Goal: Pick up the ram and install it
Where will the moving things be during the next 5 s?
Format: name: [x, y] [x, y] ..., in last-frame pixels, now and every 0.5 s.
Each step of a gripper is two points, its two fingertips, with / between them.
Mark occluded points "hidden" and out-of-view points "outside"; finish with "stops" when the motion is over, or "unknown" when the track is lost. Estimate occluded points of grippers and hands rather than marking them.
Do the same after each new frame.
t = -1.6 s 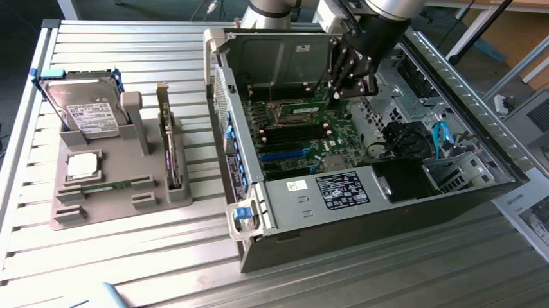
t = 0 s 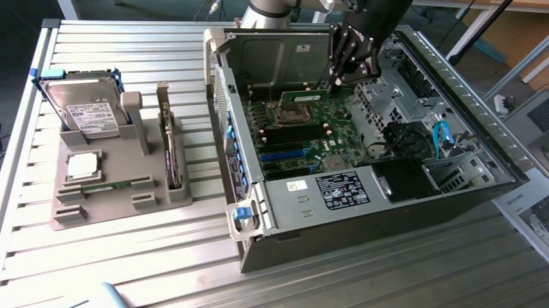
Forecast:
green RAM stick: [306, 97] [306, 97] [306, 97] [306, 97] [305, 99] [304, 102] [303, 105] [302, 108] [301, 111] [300, 115] [298, 119]
black robot gripper: [330, 94]/[329, 91] [330, 94]/[329, 91] [330, 94]/[329, 91] [330, 94]/[329, 91] [329, 97]/[328, 93] [327, 100]/[327, 96] [326, 103]/[325, 100] [325, 106]/[324, 103] [324, 110]/[323, 106] [323, 113]/[322, 110] [320, 117]/[320, 114]

